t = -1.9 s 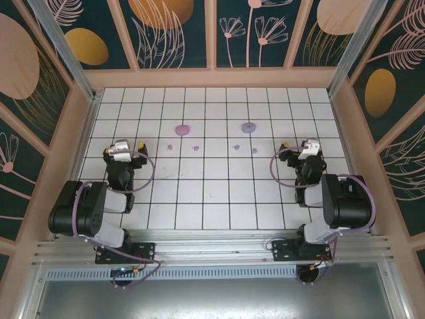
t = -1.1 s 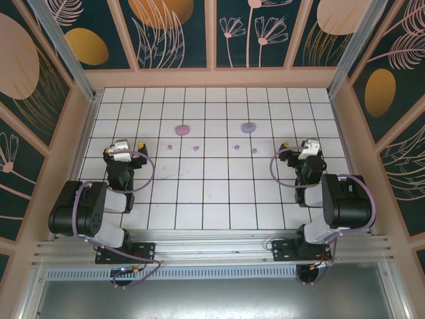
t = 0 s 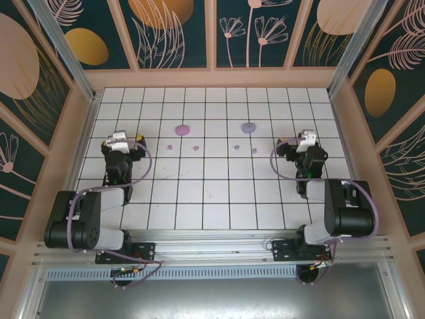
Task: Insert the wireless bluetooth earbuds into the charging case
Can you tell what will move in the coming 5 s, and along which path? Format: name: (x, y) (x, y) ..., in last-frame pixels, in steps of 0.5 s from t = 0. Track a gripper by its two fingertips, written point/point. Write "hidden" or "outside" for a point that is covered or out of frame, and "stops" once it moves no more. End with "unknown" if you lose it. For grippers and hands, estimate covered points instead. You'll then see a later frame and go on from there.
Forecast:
lavender charging case: (248, 128) (248, 128) (248, 128) hidden (248, 128) (245, 128) (239, 131) (231, 133) (218, 139) (213, 142) (211, 145)
robot's left gripper: (113, 139)/(137, 136) (130, 131)/(153, 129) (166, 146)/(185, 147) (178, 133)/(196, 134) (178, 136)/(197, 137) (175, 142)/(194, 142) (174, 141)/(193, 142) (180, 135)/(194, 150) (192, 131)/(200, 150) (199, 136)/(203, 154) (205, 141)/(206, 155)
robot's right gripper: (283, 138)/(304, 139) (253, 127)/(267, 120) (244, 133)/(254, 122) (245, 127)/(253, 115) (244, 132)/(251, 120) (245, 135)/(250, 126) (241, 137)/(244, 133) (235, 139)/(238, 135) (222, 147)/(224, 142) (218, 151)/(219, 144) (215, 153)/(216, 146)

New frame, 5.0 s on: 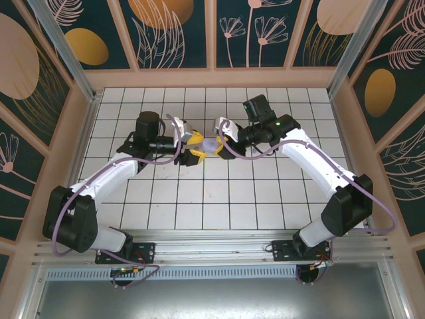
lavender charging case: (211, 145) (211, 146) (211, 145) (207, 143) (204, 142) (202, 140) (201, 139) (200, 139) (201, 141) (201, 144) (203, 146)
robot's left gripper: (204, 141)/(206, 155) (208, 141)/(209, 153) (208, 145)/(209, 151) (205, 149)/(207, 154) (201, 142)/(202, 147) (199, 140)/(201, 145) (198, 139)/(200, 144) (198, 140)/(200, 145) (198, 141)/(200, 146) (199, 145)/(201, 150) (200, 148)/(201, 153)
robot's right gripper: (215, 153)/(216, 146) (215, 153)/(215, 147) (215, 155)/(216, 146) (221, 143)/(226, 129) (214, 145)/(222, 133) (209, 147)/(218, 136) (208, 145)/(217, 136) (204, 147)/(212, 138) (202, 147)/(211, 138) (202, 141)/(211, 132) (203, 150)/(209, 136)

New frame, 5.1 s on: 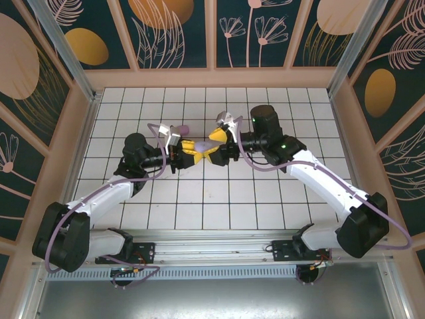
lavender charging case: (203, 147) (203, 147) (204, 146) (203, 140) (198, 136) (195, 139) (195, 142) stops
robot's left gripper: (201, 148)/(202, 153) (201, 149)/(202, 154) (201, 151)/(202, 156) (200, 146)/(202, 151) (195, 142)/(198, 146) (192, 144)/(195, 148) (192, 147)/(195, 152) stops
robot's right gripper: (205, 154)/(210, 138) (205, 152)/(207, 142) (209, 139)/(213, 130) (212, 135)/(220, 125) (241, 130)/(250, 133) (237, 148)/(242, 152) (236, 147)/(240, 150) (236, 146)/(240, 149) stops

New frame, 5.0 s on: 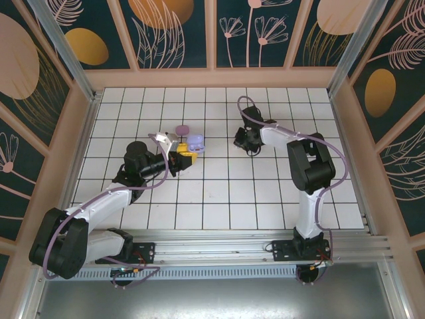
lavender charging case: (195, 144) (203, 141) (212, 138) (220, 136) (220, 136) (219, 137) (219, 138) hidden hidden (218, 143) (216, 146)
robot's left gripper: (192, 148)/(196, 153) (197, 146)/(201, 151) (211, 142)/(214, 148) (217, 139)/(220, 145) (216, 140)/(219, 145) (216, 141)/(219, 147) (216, 142)/(219, 147) (216, 142)/(219, 148) (216, 142)/(219, 147) (215, 147)/(218, 152) (211, 152)/(215, 157)
robot's right gripper: (239, 144)/(241, 145) (239, 128)/(241, 129) (237, 133)/(239, 133) (225, 143)/(227, 144) (223, 139)/(224, 139) (221, 140)/(222, 140) (219, 139)/(221, 140) (215, 140)/(222, 140) (214, 141)/(222, 141) (231, 128)/(239, 129) (257, 139)/(262, 141)

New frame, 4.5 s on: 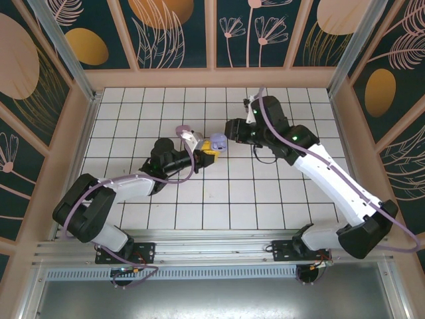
lavender charging case: (218, 143) (216, 146) (214, 149) (213, 150) stops
lavender earbud: (216, 146) (214, 149) (212, 152) (211, 154) stops
robot's left gripper: (215, 147)/(218, 152) (212, 152)/(215, 157) (210, 153)/(213, 158) (209, 155)/(213, 159) stops
robot's right gripper: (227, 129)/(235, 130) (256, 138)/(262, 140) (262, 152)/(264, 152) (261, 147)/(262, 147) (251, 147)/(251, 147) (245, 153)/(245, 153) (249, 142)/(253, 143) (250, 152)/(256, 155) (252, 155)/(255, 156) (246, 156)/(246, 156) (252, 157)/(252, 157)

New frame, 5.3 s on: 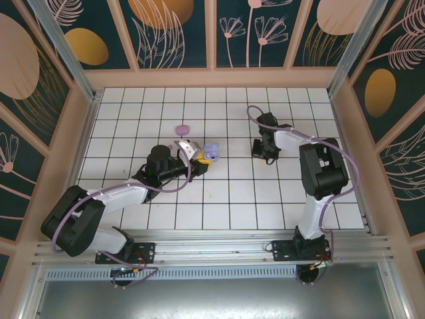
lavender earbud: hidden (266, 153) (266, 153) (266, 153) hidden (262, 169) hidden hidden (263, 169) (265, 164) (266, 162)
robot's right gripper: (260, 156)/(260, 156) (266, 146)/(266, 146) (266, 147)/(266, 147) (265, 148)/(265, 148) (261, 154)/(261, 154) (255, 161)/(255, 161) (259, 169)/(262, 171) (257, 169)/(258, 171) (264, 169)/(264, 170) (267, 165)/(267, 165) (270, 150)/(271, 151)

